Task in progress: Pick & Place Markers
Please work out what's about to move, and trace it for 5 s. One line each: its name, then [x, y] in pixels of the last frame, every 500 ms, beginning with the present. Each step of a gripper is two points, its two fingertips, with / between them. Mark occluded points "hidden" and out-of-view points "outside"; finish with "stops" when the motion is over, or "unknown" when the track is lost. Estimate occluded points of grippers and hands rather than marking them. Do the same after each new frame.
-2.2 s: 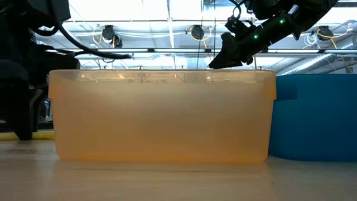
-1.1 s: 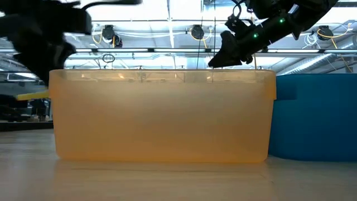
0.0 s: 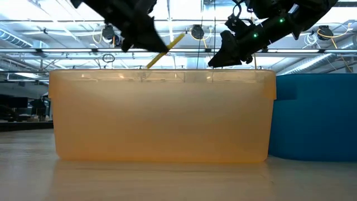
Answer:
yellow plastic utensil: [165, 51] [175, 59] hidden hidden hidden hidden hidden hidden hidden hidden hidden
robot's left gripper: [167, 52]/[168, 51] [171, 65]/[173, 64] [172, 97]/[174, 96] [165, 90]/[167, 88] [118, 85]/[123, 85] [111, 115]/[120, 116] [108, 127]/[117, 128] [105, 130]/[113, 132] [108, 132]/[109, 132] [108, 128]/[110, 128] [118, 87]/[119, 86]

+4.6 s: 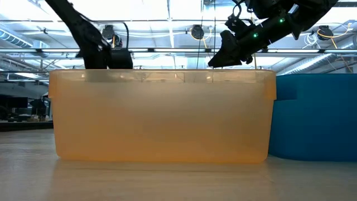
robot's left gripper: [107, 122]/[109, 122] [121, 79]/[123, 79] [153, 60]/[155, 59] [165, 90]/[168, 89] [165, 95]/[168, 93] [162, 93]/[170, 87] [113, 84]/[121, 85] [105, 113]/[112, 113] [104, 127]/[110, 126] [105, 136]/[110, 138] [103, 135]/[105, 135]

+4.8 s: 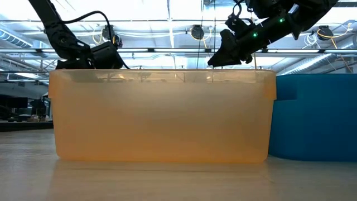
black-capped marker: hidden hidden [148, 25] [154, 26] [158, 26] [158, 27] [158, 28] [161, 31] [186, 28] [251, 39] [283, 57]
robot's left gripper: [104, 138]/[105, 138] [109, 112]/[110, 111] [144, 40]/[144, 39] [157, 29]/[157, 28] [158, 27]/[158, 26] [158, 27]/[157, 26] [158, 29]/[157, 27] [157, 35]/[157, 32] [146, 52]/[148, 46] [136, 65]/[139, 60] [135, 66]/[138, 60]
robot's right gripper: [207, 69]/[212, 70] [207, 69]/[212, 70] [193, 64]/[195, 67] [171, 19]/[172, 29] [147, 19]/[149, 28] [146, 27]/[147, 32] [151, 27]/[152, 29] [152, 31]/[152, 32] [174, 27]/[174, 28] [236, 43]/[235, 44] [287, 76]/[284, 78]

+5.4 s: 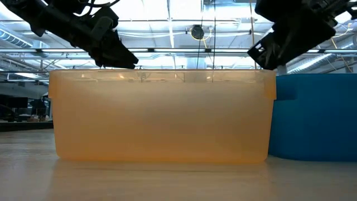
red-capped marker: hidden hidden hidden hidden hidden hidden hidden hidden [136, 24] [140, 15] [163, 9]
robot's left gripper: [135, 66]/[138, 61] [135, 67]/[137, 62] [125, 91]/[133, 91] [129, 117]/[137, 117] [129, 128]/[137, 130] [124, 134]/[125, 134] [112, 107]/[113, 107] [131, 65]/[131, 65] [134, 23]/[133, 22] [136, 23]/[135, 21] [166, 16]/[165, 15]
robot's right gripper: [272, 73]/[265, 78] [262, 35]/[245, 47] [232, 11]/[221, 20] [227, 20]/[217, 27] [226, 19]/[217, 26] [226, 20]/[217, 26] [225, 20]/[217, 27] [214, 33]/[210, 37] [182, 27]/[183, 31] [148, 20]/[149, 26] [149, 23]/[149, 29]

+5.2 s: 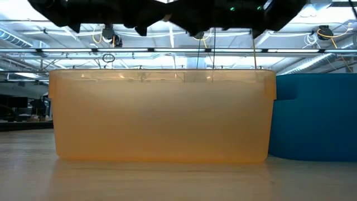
red-capped marker: [173, 5] [185, 11] [185, 12] [185, 18] [200, 23] [236, 29] [265, 36] hidden hidden hidden hidden
robot's left gripper: [172, 11]/[172, 10] [182, 17]/[181, 15] [181, 19]/[181, 18] [182, 21]/[181, 19] [171, 41]/[174, 39] [145, 56]/[147, 54] [143, 60]/[145, 58] [143, 61]/[145, 58] [131, 90]/[136, 92] [125, 119]/[131, 123] [124, 119]/[130, 123]
robot's right gripper: [161, 16]/[160, 22] [183, 11]/[181, 17] [180, 3]/[178, 9] [178, 8]/[178, 9] [183, 21]/[183, 22] [229, 28]/[227, 29] [250, 38]/[247, 39] [253, 40]/[246, 45] [232, 15]/[225, 22] [234, 21]/[226, 27] [231, 21]/[223, 27]

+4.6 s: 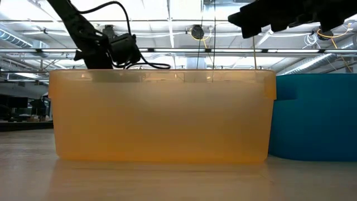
translucent orange bin: [162, 116] [162, 116] [162, 116] [163, 116] [163, 116] [168, 116] [192, 116] [197, 116] stops
yellow-capped marker: hidden hidden hidden hidden hidden hidden [54, 131] [36, 131] [31, 131] stops
robot's left gripper: [125, 119]/[131, 123] [124, 119]/[130, 123] [126, 120]/[129, 124] [113, 124]/[111, 126] [115, 117]/[108, 116] [112, 123]/[106, 124] [101, 139]/[96, 146] [122, 113]/[118, 116] [137, 119]/[137, 120] [141, 135]/[141, 135] [107, 148]/[107, 148]
robot's right gripper: [234, 23]/[226, 28] [231, 22]/[224, 28] [231, 23]/[224, 28] [231, 23]/[224, 28] [230, 21]/[223, 26] [228, 14]/[221, 20] [227, 17]/[220, 22] [227, 17]/[220, 22] [227, 17]/[220, 22] stops

